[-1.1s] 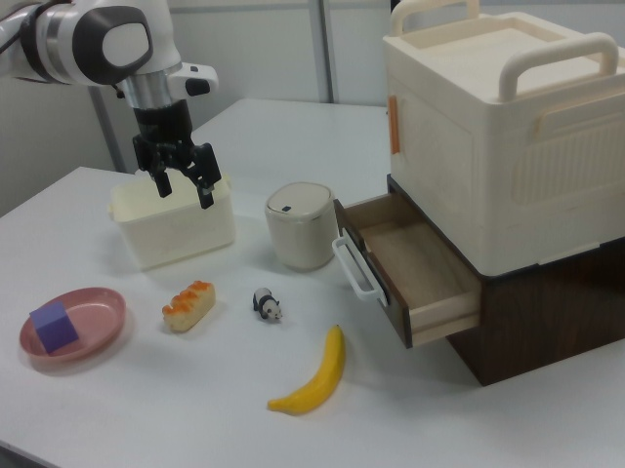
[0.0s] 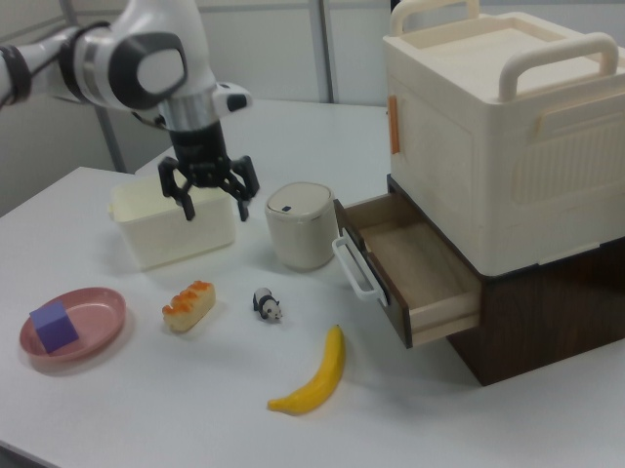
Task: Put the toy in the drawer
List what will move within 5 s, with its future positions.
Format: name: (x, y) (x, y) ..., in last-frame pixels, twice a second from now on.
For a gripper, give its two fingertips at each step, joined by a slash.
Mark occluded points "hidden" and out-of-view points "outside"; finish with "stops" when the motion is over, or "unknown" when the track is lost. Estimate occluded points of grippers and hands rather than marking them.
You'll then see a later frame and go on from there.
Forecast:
toy panda: (267, 305) (267, 305) (267, 295) (267, 268) (267, 241) (309, 225) (372, 214) (429, 252) (449, 269) (442, 270) (434, 271)
gripper: (244, 219)/(195, 219) (278, 270)/(230, 283) (289, 302)/(247, 318) (286, 307)/(267, 316) (286, 274)/(267, 283) (318, 212)/(297, 222) (394, 223)/(373, 234) (414, 224)/(381, 240) (368, 200)/(334, 211) (302, 207)/(260, 208) (228, 201)/(191, 193)

